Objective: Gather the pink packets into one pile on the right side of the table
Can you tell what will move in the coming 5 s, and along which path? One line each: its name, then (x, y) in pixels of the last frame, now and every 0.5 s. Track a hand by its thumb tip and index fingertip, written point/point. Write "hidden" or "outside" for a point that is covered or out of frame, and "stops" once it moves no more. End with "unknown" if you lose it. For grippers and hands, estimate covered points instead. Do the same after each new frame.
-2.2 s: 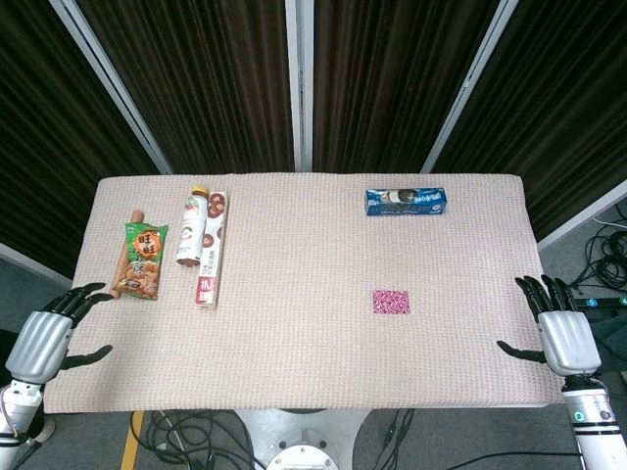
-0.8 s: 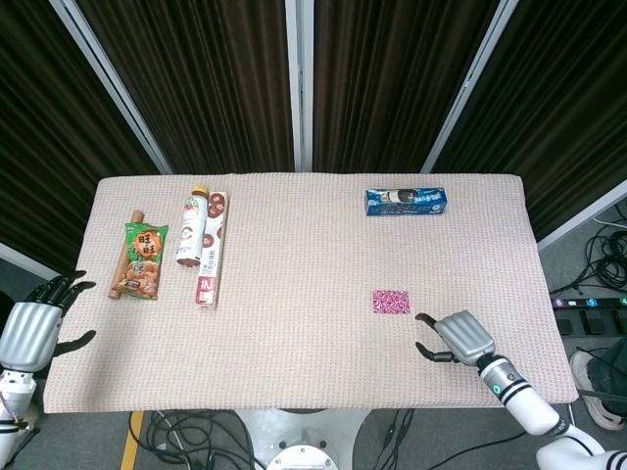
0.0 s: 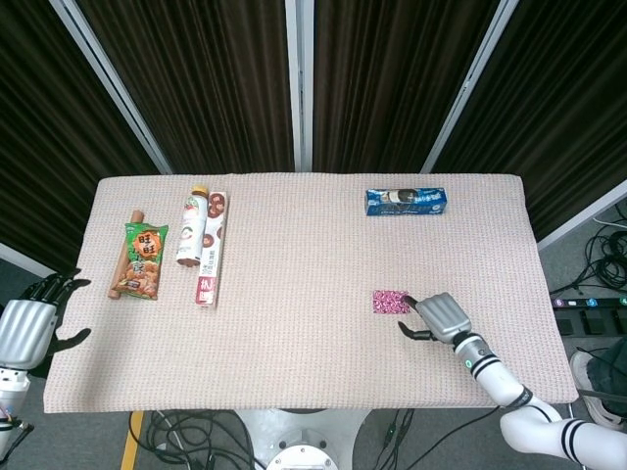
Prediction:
pink patterned packet: (391, 302) (391, 302) (396, 301) (412, 299) (428, 301) (438, 303) stops
pink patterned packet: hidden hidden hidden (393, 302) (393, 302) (393, 302) (393, 302) (393, 302) (393, 302) (393, 295) (392, 282)
left robot hand: (90, 330)/(91, 282) (88, 329)/(88, 281) (86, 329)/(86, 281) (88, 329)/(87, 281) (89, 328)/(88, 280) (90, 329)/(89, 280) (89, 328)/(88, 279) (84, 327)/(82, 278) (78, 326)/(75, 277) (73, 324)/(68, 275) (68, 322)/(63, 272)
right robot hand: (399, 322)/(403, 299) (387, 323)/(391, 300) (389, 322)/(394, 300) (405, 321)/(410, 299) (421, 323)/(426, 301) (430, 324)/(435, 303) (424, 317)/(429, 297) (409, 319)/(414, 298) (393, 325)/(397, 304) (390, 318)/(395, 298) (387, 305)/(393, 285)

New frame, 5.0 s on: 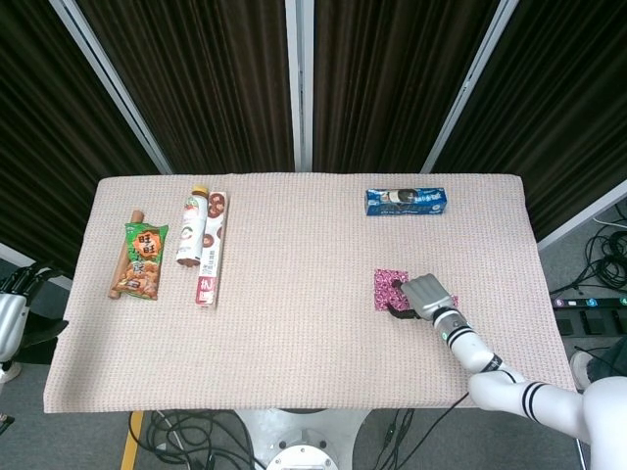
left robot hand: (68, 322)/(63, 272) (67, 319)/(61, 270) (70, 322)/(65, 273) (68, 324)/(62, 274) (67, 324)/(61, 274) (65, 323)/(58, 273) (64, 321)/(57, 272) (62, 320)/(54, 271) stops
right robot hand: (387, 305)/(393, 284) (381, 294)/(391, 278) (383, 300)/(394, 281) (404, 325)/(411, 302) (395, 322)/(409, 296) (390, 319)/(404, 294) (387, 320)/(401, 295) (386, 321)/(400, 296) (390, 322)/(399, 296) (394, 322)/(399, 296) (398, 319)/(401, 294)

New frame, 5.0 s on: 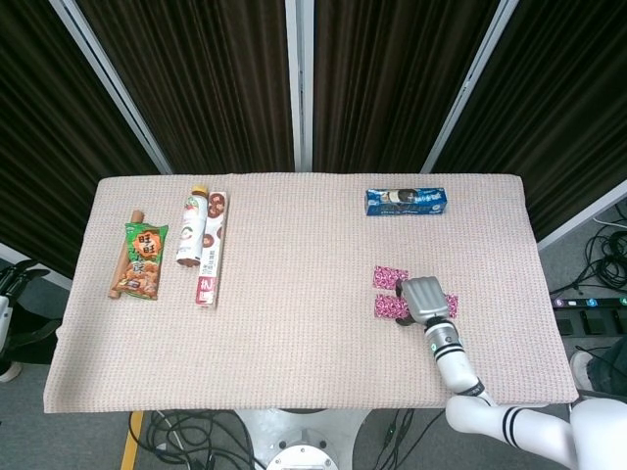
pink patterned packet: (393, 306) (424, 300) (440, 302) stops
left robot hand: (61, 319)/(50, 271) (66, 323)/(58, 273) (70, 325)/(65, 275) (68, 325)/(63, 275) (67, 325)/(61, 275) (66, 325)/(60, 275) (66, 324)/(59, 274) (65, 323)/(58, 273) (60, 322)/(53, 272) stops
right robot hand: (396, 319)/(399, 295) (428, 312)/(432, 288) (444, 314)/(449, 291) (442, 314)/(447, 291) (441, 313)/(446, 291) (441, 315)/(445, 290) (431, 306)/(435, 279) (416, 294)/(421, 266) (397, 291)/(402, 264) (391, 291)/(395, 265) (390, 291)/(394, 268)

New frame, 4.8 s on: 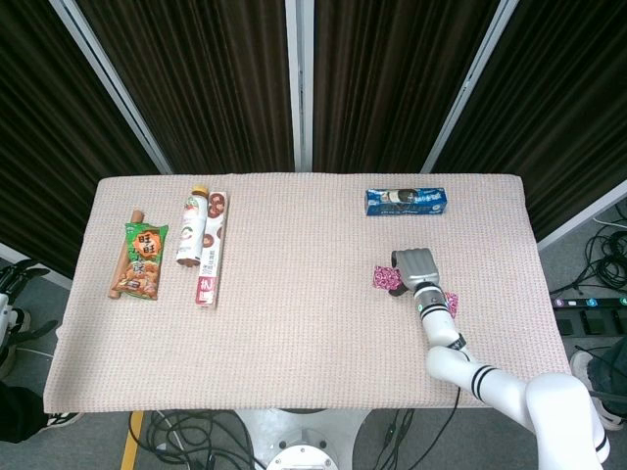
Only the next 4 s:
pink patterned packet: (390, 278) (392, 281) (408, 281) (439, 296) (437, 299) stops
left robot hand: (58, 321)/(50, 270) (58, 321)/(50, 270) (62, 322)/(55, 272) (66, 324)/(59, 274) (66, 324)/(58, 273) (64, 324)/(57, 274) (63, 323)/(56, 273) (64, 322)/(57, 272) (72, 316)/(63, 262)
right robot hand: (389, 291)/(394, 267) (393, 293)/(393, 269) (410, 293)/(412, 268) (441, 309)/(444, 284) (436, 312)/(442, 288) (433, 311)/(442, 288) (430, 311)/(441, 287) (421, 301)/(435, 275) (465, 280)/(490, 229)

